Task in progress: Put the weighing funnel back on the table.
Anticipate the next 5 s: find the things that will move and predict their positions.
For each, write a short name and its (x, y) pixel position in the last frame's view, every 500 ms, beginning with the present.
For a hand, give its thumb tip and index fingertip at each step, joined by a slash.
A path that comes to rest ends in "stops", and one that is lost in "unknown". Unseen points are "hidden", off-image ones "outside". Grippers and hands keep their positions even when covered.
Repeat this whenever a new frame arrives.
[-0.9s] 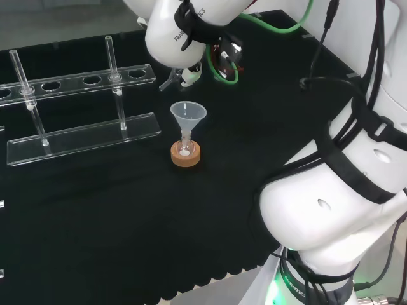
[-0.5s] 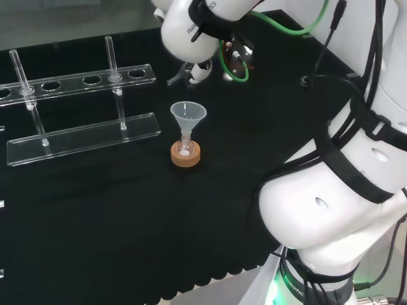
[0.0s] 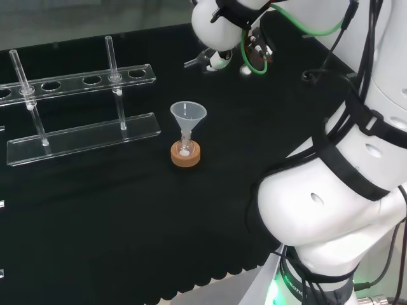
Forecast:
glass weighing funnel: (202, 58) (216, 56) (229, 61) (237, 72) (238, 82) (239, 91) (240, 100) (240, 104) stops
robot hand: (206, 67)/(206, 51) (218, 66)/(220, 50) (230, 71)/(234, 55) (238, 82)/(243, 65) (238, 91)/(244, 76) (237, 100)/(244, 85) (237, 108)/(244, 94) (237, 112)/(243, 96) (236, 111)/(242, 92) (232, 101)/(240, 76) (230, 93)/(238, 64)

